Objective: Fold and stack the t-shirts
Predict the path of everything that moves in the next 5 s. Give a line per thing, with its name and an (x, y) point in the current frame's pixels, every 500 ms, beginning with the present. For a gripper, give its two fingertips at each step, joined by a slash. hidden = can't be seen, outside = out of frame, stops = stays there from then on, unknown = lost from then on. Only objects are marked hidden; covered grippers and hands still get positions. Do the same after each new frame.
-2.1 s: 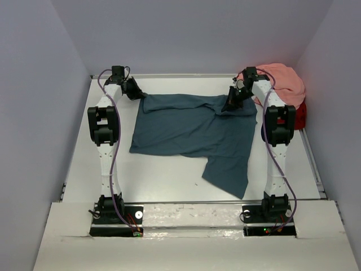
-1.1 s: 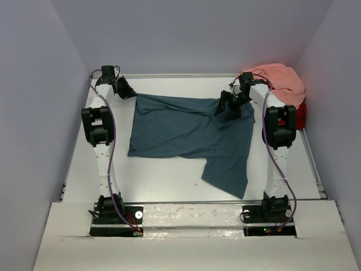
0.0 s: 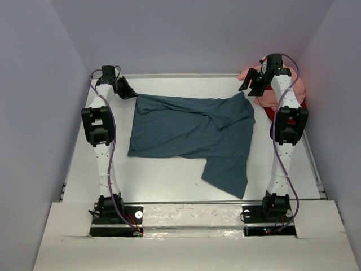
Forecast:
robot's left gripper: (137, 95)/(137, 95) (137, 95)/(137, 95) (137, 95)/(137, 95) (137, 95)/(137, 95) (133, 101)/(133, 101) (131, 102)/(133, 100) (129, 94)/(136, 88) (141, 106)/(147, 101) (137, 103)/(144, 97) (136, 109)/(143, 104) (135, 113)/(142, 108)
robot's right gripper: (239, 90)/(248, 94) (238, 93)/(245, 96) (243, 91)/(243, 91) (246, 91)/(246, 91) (244, 92)/(244, 92) (239, 87)/(245, 91) (239, 87)/(246, 91) (242, 87)/(250, 92) (239, 101)/(246, 106) (240, 94)/(247, 98) (240, 93)/(247, 97)

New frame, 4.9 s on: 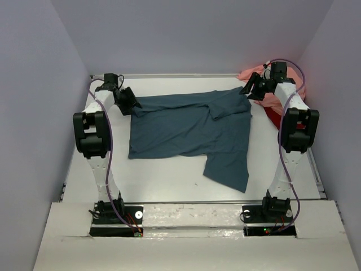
robot's left gripper: (135, 113)/(142, 107) (136, 117)/(142, 112) (137, 110)/(141, 107) (139, 109)/(139, 108) (139, 109)/(139, 109) (139, 110)/(139, 110) (139, 111)/(139, 111) (134, 105)/(135, 105) (132, 104)/(132, 104) stops
robot's right gripper: (240, 93)/(247, 97) (240, 92)/(247, 96) (240, 91)/(247, 95) (239, 90)/(247, 94) (240, 86)/(247, 89) (239, 89)/(244, 92) (241, 88)/(241, 88) (242, 89)/(242, 89) (243, 89)/(243, 89) (243, 98)/(243, 98) (242, 96)/(242, 96)

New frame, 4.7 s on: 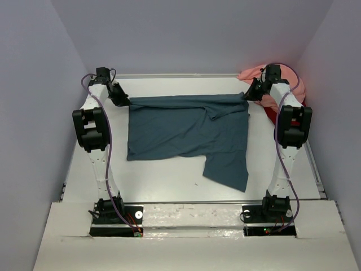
robot's left gripper: (131, 104)/(131, 104) (131, 108)/(133, 106) (130, 116)/(136, 110) (128, 113)/(135, 107) (147, 100)/(153, 95) (188, 103)/(195, 99) (202, 112)/(210, 108) (209, 121)/(216, 117) (209, 121)/(216, 118) (212, 118)/(218, 115) (214, 119)/(215, 118)
robot's right gripper: (243, 98)/(243, 98) (242, 99)/(242, 99) (239, 99)/(247, 103) (240, 95)/(249, 99) (240, 89)/(248, 92) (232, 97)/(239, 100) (229, 106)/(235, 108) (226, 109)/(233, 111) stops

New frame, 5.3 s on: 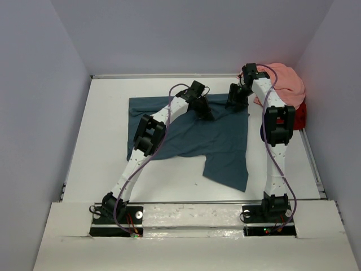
robot's left gripper: (214, 119)/(214, 119) (214, 120)/(214, 120) (214, 120)/(214, 120) (213, 120)/(213, 120) (213, 120)/(213, 120) (213, 120)/(213, 120) (213, 120)/(213, 120) (211, 121)/(211, 121) (207, 118)/(207, 118) (208, 119)/(209, 118) (210, 117)/(212, 117)
robot's right gripper: (226, 107)/(234, 110) (226, 107)/(234, 110) (232, 109)/(232, 109) (227, 107)/(236, 109) (229, 110)/(235, 112) (232, 112)/(232, 112) (234, 111)/(234, 111) (234, 110)/(234, 110) (228, 114)/(238, 116) (233, 101)/(243, 104) (235, 104)/(244, 107)

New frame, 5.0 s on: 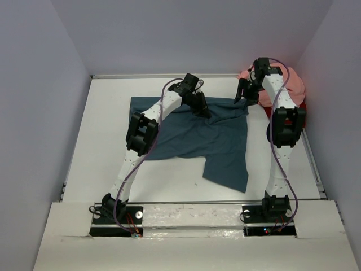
robot's right gripper: (235, 103)/(244, 106) (234, 108)/(243, 111) (234, 108)/(243, 111) (238, 107)/(241, 108) (234, 106)/(242, 109) (233, 110)/(240, 113) (236, 109)/(236, 109) (231, 109)/(238, 111) (228, 110)/(233, 111) (229, 112)/(237, 114) (232, 111)/(240, 112)

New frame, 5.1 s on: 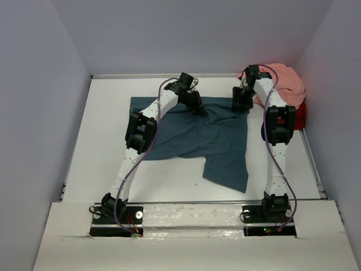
robot's left gripper: (206, 115)/(207, 115) (205, 115)/(206, 114) (205, 115)/(206, 114) (205, 115)/(206, 114) (205, 115)/(206, 115) (205, 116)/(206, 115) (205, 116)/(206, 115) (202, 116)/(204, 115) (171, 101)/(173, 99) stops
robot's right gripper: (232, 111)/(241, 112) (235, 112)/(240, 113) (238, 113)/(238, 113) (238, 114)/(238, 114) (237, 113)/(237, 113) (237, 115)/(237, 115) (234, 128)/(240, 130) (232, 108)/(247, 112) (236, 108)/(249, 113) (237, 104)/(249, 109) (238, 102)/(246, 106)

